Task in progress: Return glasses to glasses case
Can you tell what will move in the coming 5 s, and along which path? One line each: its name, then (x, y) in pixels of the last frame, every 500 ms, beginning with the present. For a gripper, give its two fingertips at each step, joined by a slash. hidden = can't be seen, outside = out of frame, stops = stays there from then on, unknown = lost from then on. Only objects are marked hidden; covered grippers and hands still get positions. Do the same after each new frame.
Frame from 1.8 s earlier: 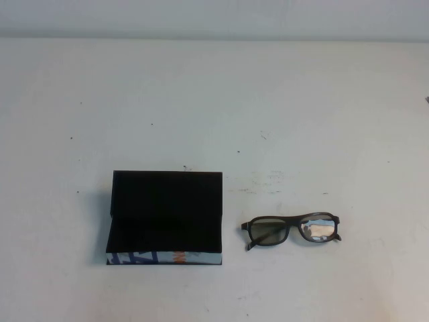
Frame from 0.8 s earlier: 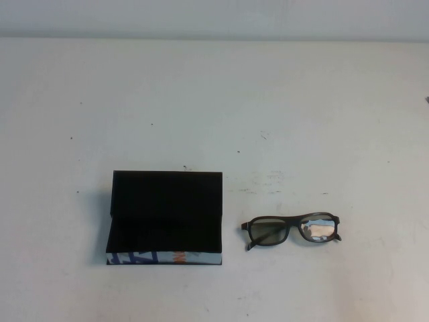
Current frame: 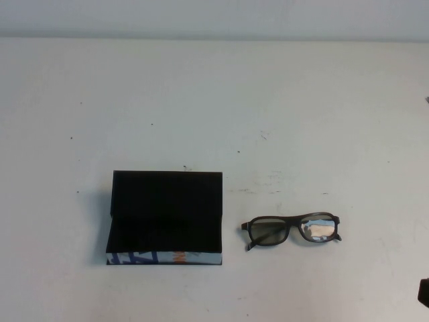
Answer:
dark-framed glasses: (292, 229) (292, 229) (292, 229) (292, 229) (292, 229) (292, 229) (301, 232) (253, 231) (173, 234) (171, 237) (170, 241)
robot's right gripper: outside (376, 294)/(376, 294) (313, 251)/(313, 242) (299, 240)/(295, 214) (296, 244)/(291, 219) (294, 244)/(289, 221) (300, 242)/(299, 237) (253, 240)/(253, 234) (170, 236)/(169, 231) (165, 239)/(165, 233) (165, 243)/(165, 238)

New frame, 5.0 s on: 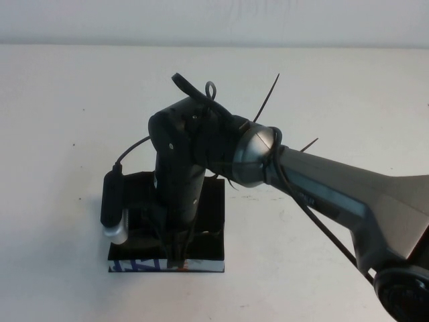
robot's left gripper: outside outside outside outside outside outside outside (114, 286)/(114, 286) (148, 270)/(148, 270) (154, 265)/(154, 265) (154, 265)/(154, 265)
robot's right gripper: (165, 243)/(165, 238) (167, 247)/(166, 242) (166, 240)/(166, 225) (166, 210)/(169, 197) (185, 184)/(185, 184) (174, 185)/(174, 185) (172, 183)/(172, 183) (190, 170)/(190, 170) (197, 155)/(197, 155) (181, 151)/(181, 151) (174, 168)/(174, 168)

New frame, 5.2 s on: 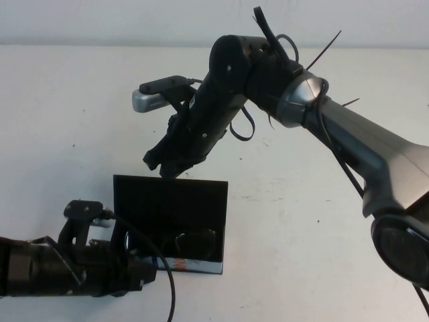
black glasses case: (169, 224) (163, 236) stops
robot's left gripper: (154, 265)/(154, 265) (154, 265)/(154, 265) (154, 263)/(154, 263) (143, 213)/(143, 213) outside outside outside stops
robot's right gripper: (164, 170)/(164, 170) (165, 230)/(165, 230) (174, 242)/(174, 242) (187, 192)/(187, 192) (301, 216)/(301, 216) (417, 289)/(417, 289) (403, 266)/(403, 266) (395, 290)/(395, 290) outside outside outside

